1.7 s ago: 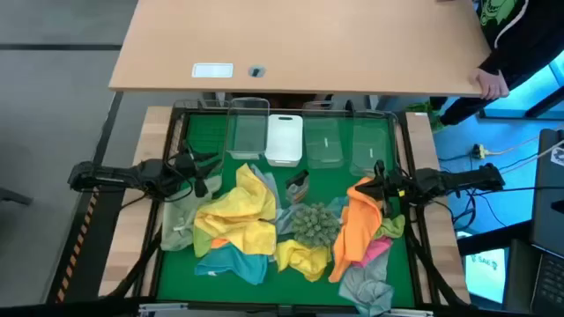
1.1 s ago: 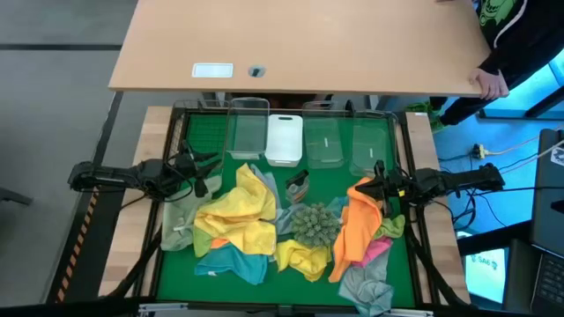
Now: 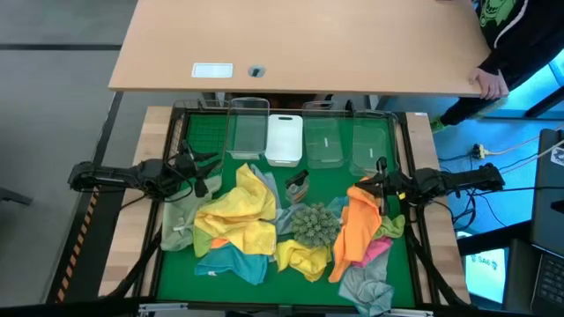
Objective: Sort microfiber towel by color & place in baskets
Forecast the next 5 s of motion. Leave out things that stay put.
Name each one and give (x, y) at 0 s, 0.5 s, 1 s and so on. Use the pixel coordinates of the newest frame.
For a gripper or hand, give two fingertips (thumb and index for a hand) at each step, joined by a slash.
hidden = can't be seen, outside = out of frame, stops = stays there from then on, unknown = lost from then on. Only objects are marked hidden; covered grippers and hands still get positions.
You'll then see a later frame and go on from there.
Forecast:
yellow microfiber towel: (245, 199) (245, 199) (245, 199) (245, 199) (245, 199) (245, 199) (245, 199) (245, 199) (245, 199) (245, 192) (246, 174)
robot's left gripper: (219, 155)/(221, 160) (219, 155)/(221, 160) (218, 153)/(220, 158) (219, 155)/(221, 163) (228, 166)/(228, 175) (247, 182)/(247, 192) (256, 196)/(256, 206) (256, 201)/(256, 211) (255, 205)/(255, 212) (255, 200)/(255, 200) (245, 171)/(245, 171)

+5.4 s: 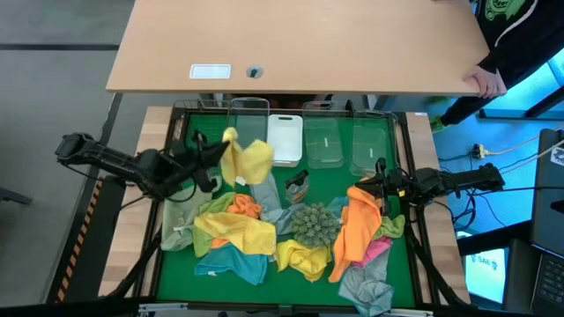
yellow microfiber towel: (246, 159) (241, 134) (259, 123) (251, 117) (249, 119) (251, 128) (250, 132) stops
human hand: (463, 79)/(478, 97) (476, 64)/(483, 84) (496, 44)/(493, 57) outside outside outside (537, 48)/(535, 58) (518, 34)/(519, 43) (509, 14)/(514, 23) outside outside
robot's left gripper: (228, 140)/(228, 140) (231, 106)/(231, 106) (252, 101)/(252, 101) (237, 93)/(237, 93) (238, 91)/(238, 91) (248, 121)/(248, 121) (246, 119)/(250, 123) (252, 125)/(258, 129) (248, 124)/(253, 126) (245, 124)/(249, 129) (254, 140)/(256, 146)
robot's right gripper: (356, 186)/(356, 185) (356, 186)/(356, 185) (356, 186)/(356, 185) (356, 186)/(356, 185) (356, 186)/(356, 185) (356, 186)/(356, 185) (356, 186)/(356, 185) (357, 184)/(357, 183) (357, 184)/(357, 184) (357, 184)/(357, 184) (366, 180)/(365, 176)

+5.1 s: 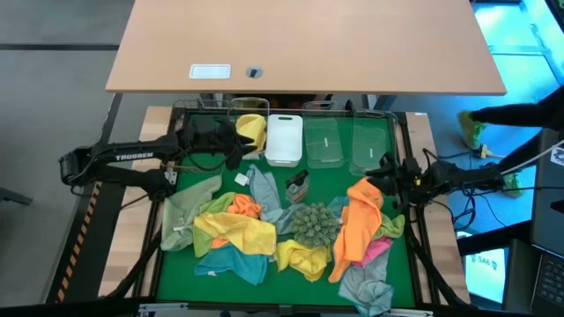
orange microfiber towel: (362, 218) (362, 218) (362, 218) (362, 218) (362, 219) (362, 220) (362, 219) (367, 190) (380, 125) (382, 142) (376, 133)
robot's right gripper: (368, 181)/(366, 175) (366, 189)/(362, 177) (357, 197)/(357, 186) (365, 204)/(368, 193) (365, 208)/(368, 197) (366, 205)/(367, 200) (371, 199)/(371, 199) (369, 157)/(369, 157) (404, 103)/(404, 103) (400, 113)/(400, 113) (381, 101)/(381, 101)

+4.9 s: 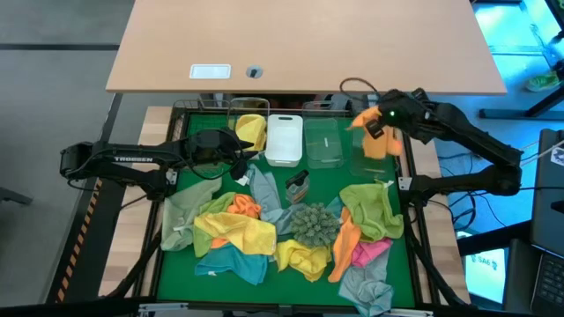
orange microfiber towel: (376, 133) (373, 134) (382, 152) (377, 154) (376, 154) stops
robot's left gripper: (254, 146)/(258, 152) (254, 145)/(258, 152) (254, 145)/(258, 152) (254, 145)/(258, 152) (254, 145)/(258, 152) (254, 145)/(258, 152) (259, 166)/(259, 174) (252, 192)/(252, 201) (252, 202)/(252, 211) (252, 206)/(252, 210) (254, 203)/(254, 203)
robot's right gripper: (384, 106)/(384, 106) (391, 110)/(391, 110) (388, 130)/(388, 130) (369, 140)/(369, 140) (370, 141)/(371, 140) (370, 135)/(377, 129) (371, 142)/(378, 136) (371, 142)/(377, 136) (371, 142)/(377, 136) (369, 141)/(376, 135) (347, 132)/(351, 125)

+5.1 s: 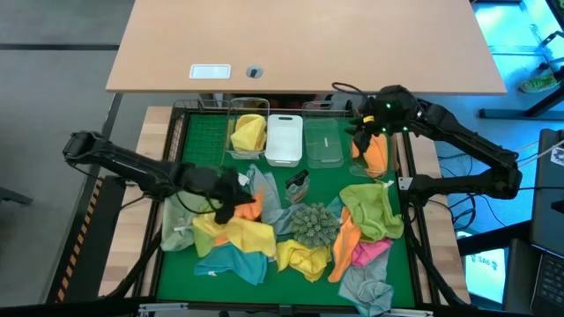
orange microfiber towel: (242, 213) (258, 194) (253, 172) (248, 145) (275, 147) (278, 156) (283, 154) (283, 149) (282, 143) (281, 140) (282, 139)
yellow microfiber towel: (240, 233) (244, 243) stops
lime green microfiber towel: (211, 223) (227, 208) (231, 206) stops
robot's left gripper: (255, 200)/(255, 200) (248, 180)/(248, 180) (234, 143)/(234, 143) (243, 115)/(243, 115) (275, 112)/(275, 112) (285, 117)/(285, 117) stops
robot's right gripper: (345, 130)/(349, 123) (342, 131)/(345, 124) (323, 130)/(325, 122) (301, 135)/(302, 126) (283, 133)/(283, 123) (287, 153)/(284, 143) (294, 157)/(291, 148) (294, 156)/(291, 147) (289, 142)/(287, 132) (285, 136)/(284, 126) (284, 130)/(284, 125)

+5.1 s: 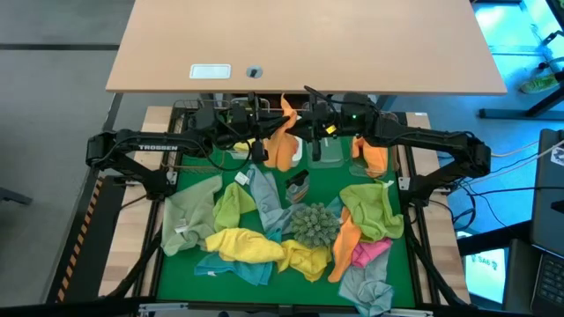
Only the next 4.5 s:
orange microfiber towel: (282, 138) (304, 130) (326, 122) (345, 128) (363, 135) (374, 140) (373, 143) stops
robot's left gripper: (288, 117)/(288, 117) (288, 116)/(288, 118) (290, 119)/(291, 126) stops
robot's right gripper: (284, 128)/(284, 127) (292, 125)/(292, 125) (340, 100)/(340, 100) (390, 94)/(391, 94) (401, 111)/(401, 110) (378, 134)/(378, 134) (371, 148)/(371, 148) (365, 154)/(365, 154) (372, 148)/(372, 148) (373, 150)/(377, 146)

